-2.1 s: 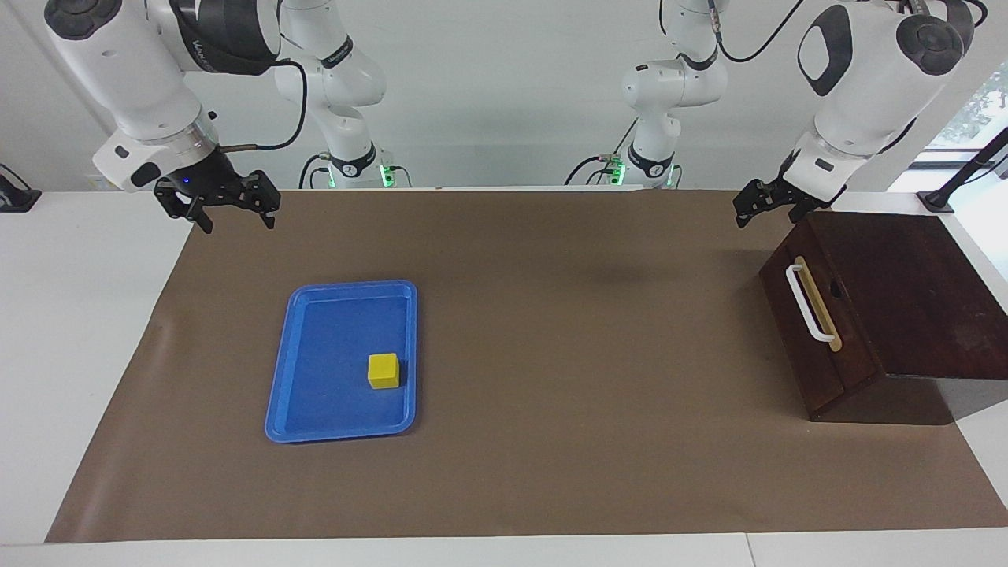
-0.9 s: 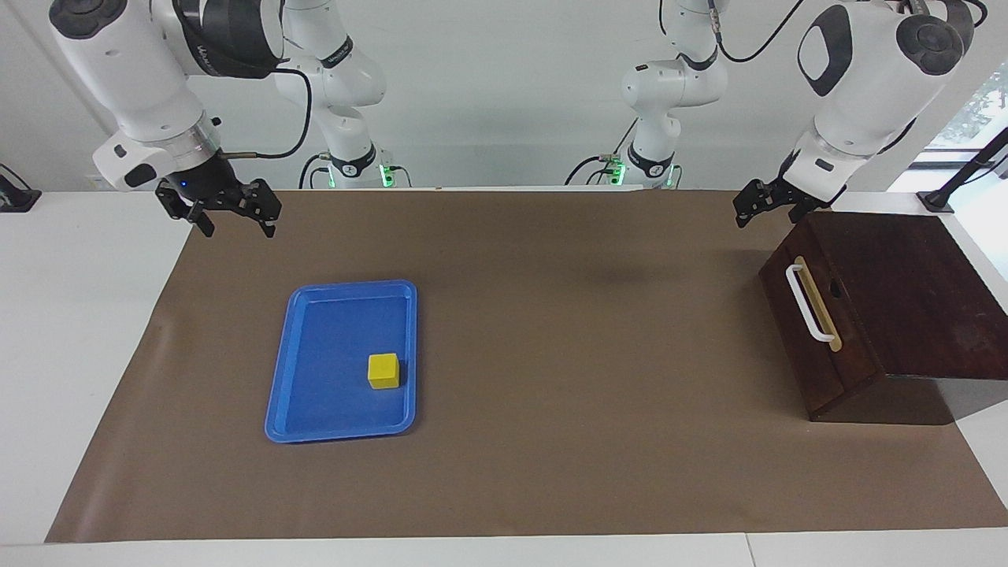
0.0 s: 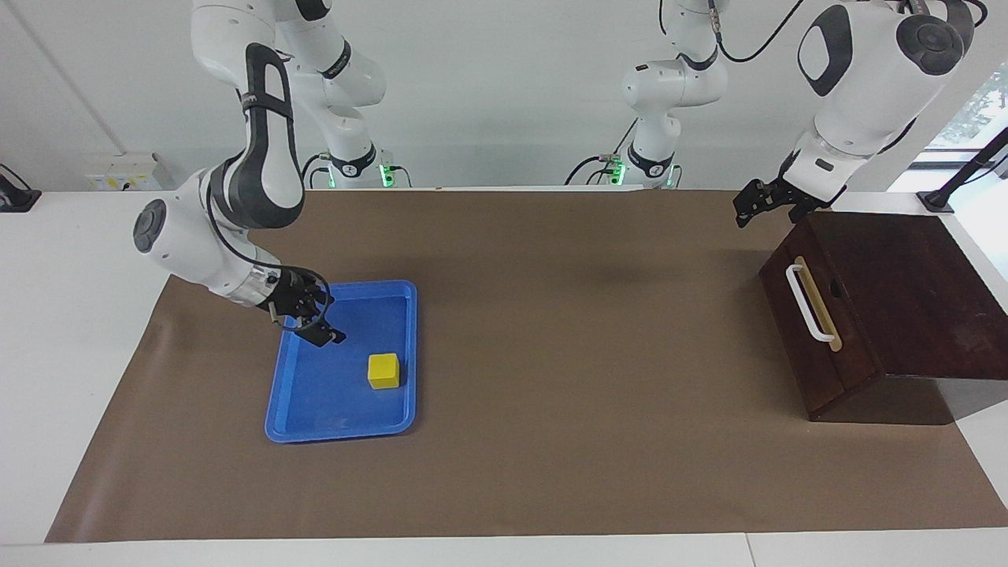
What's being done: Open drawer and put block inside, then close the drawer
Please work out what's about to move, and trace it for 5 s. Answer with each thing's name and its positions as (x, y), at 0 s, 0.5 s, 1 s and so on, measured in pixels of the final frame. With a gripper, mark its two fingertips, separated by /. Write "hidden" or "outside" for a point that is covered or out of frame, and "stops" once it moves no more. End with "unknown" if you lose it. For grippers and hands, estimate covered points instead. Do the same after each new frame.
yellow block: (383, 370) (383, 370) (383, 370) (383, 370) (383, 370) (383, 370) (383, 369) (383, 368) (383, 367) (439, 340) (465, 331)
robot's left gripper: (743, 223)/(791, 218) (743, 223)/(791, 218) (743, 223)/(791, 218) (743, 223)/(791, 218) (743, 223)/(791, 218) (743, 223)/(791, 218) (742, 223)/(791, 218) (758, 246)/(811, 238) (760, 301)/(813, 291) (768, 327)/(819, 319) (754, 332)/(805, 325)
robot's right gripper: (331, 305)/(342, 339) (355, 335)/(359, 374) (364, 345)/(367, 385) (368, 351)/(369, 391) (373, 349)/(375, 390) (380, 350)/(382, 387) (382, 356)/(383, 382) (380, 358)/(381, 382) (379, 356)/(381, 380) (432, 330)/(436, 356) (459, 318)/(464, 344)

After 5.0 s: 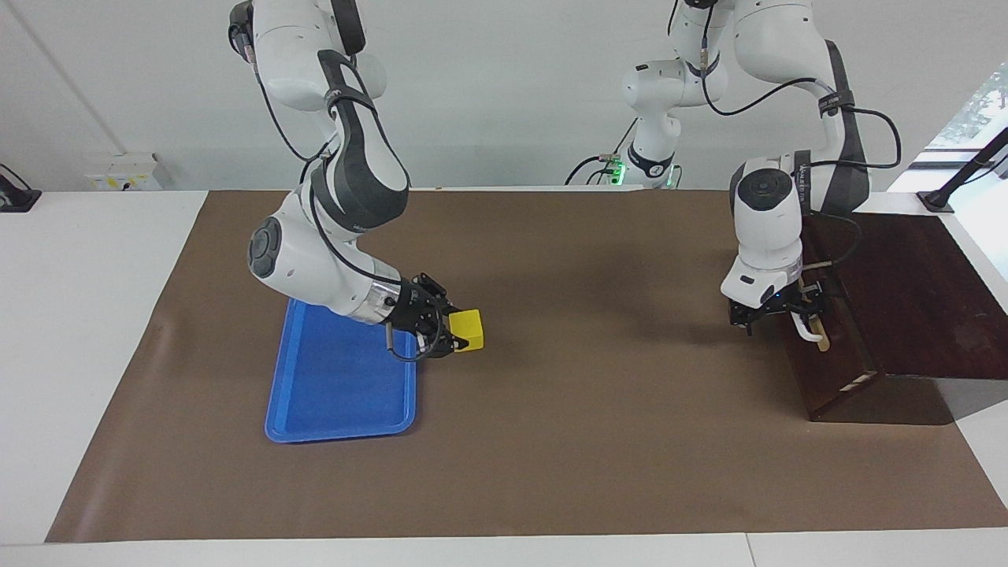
yellow block: (465, 331) (471, 328) (470, 328) (470, 327) (488, 321) (541, 303) (550, 298) (548, 297) (545, 296) (561, 292) (652, 274)
wooden drawer with white handle: (857, 307) (804, 306) (795, 306) stops
robot's left gripper: (754, 332)/(805, 325) (689, 332)/(738, 326) (685, 330)/(733, 324) (671, 303)/(713, 284) (648, 304)/(652, 266) (597, 314)/(582, 273) (572, 317)/(558, 278) (563, 315)/(550, 280) (560, 313)/(551, 289) (562, 311)/(553, 288) (687, 284)/(672, 259)
robot's right gripper: (459, 318)/(464, 344) (467, 315)/(471, 341) (466, 316)/(470, 342) (465, 316)/(469, 342) (474, 310)/(479, 336) (538, 288)/(544, 313) (544, 285)/(549, 310) (543, 285)/(548, 310) (542, 283)/(548, 308) (531, 276)/(538, 318) (498, 287)/(502, 332)

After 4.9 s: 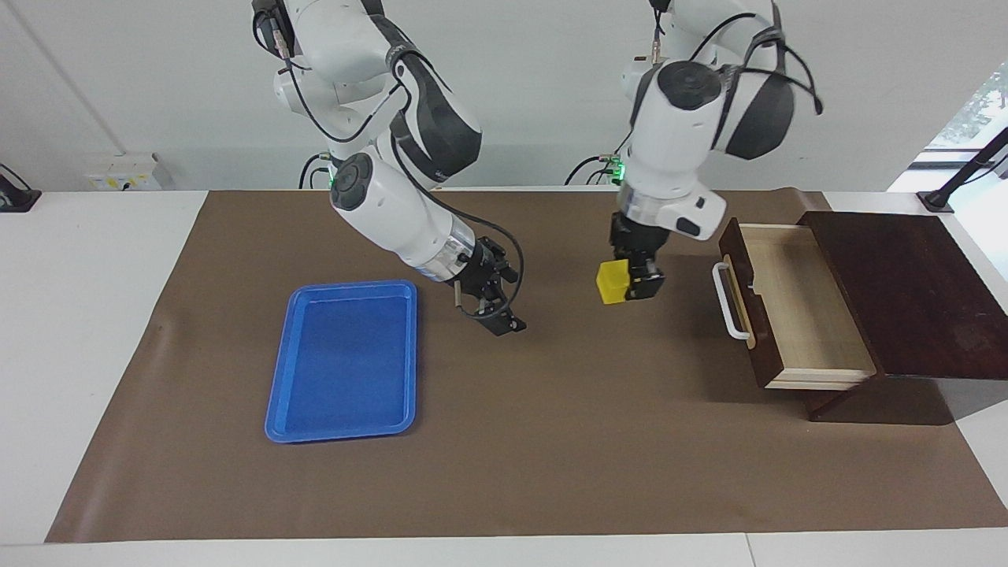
yellow block: (614, 282) (755, 254) (780, 270) (779, 282) (778, 285) (781, 285) (793, 285) (810, 285) hidden hidden hidden
wooden drawer with white handle: (795, 306) (795, 306) (795, 306) (795, 306) (795, 306) (795, 306) (807, 306) (825, 307) (866, 307) stops
robot's left gripper: (631, 299)/(619, 274) (794, 273)/(780, 247) (809, 286)/(796, 263) (790, 301)/(778, 279) (800, 301)/(782, 263) (736, 311)/(722, 272) (759, 317)/(745, 279) (825, 315)/(807, 278) (831, 309)/(815, 273) (806, 256)/(821, 223) (754, 231)/(801, 219)
robot's right gripper: (516, 282)/(521, 326) (432, 292)/(443, 333) (336, 282)/(373, 303) (236, 239)/(293, 239) (193, 205)/(255, 202) (202, 222)/(261, 219) stops

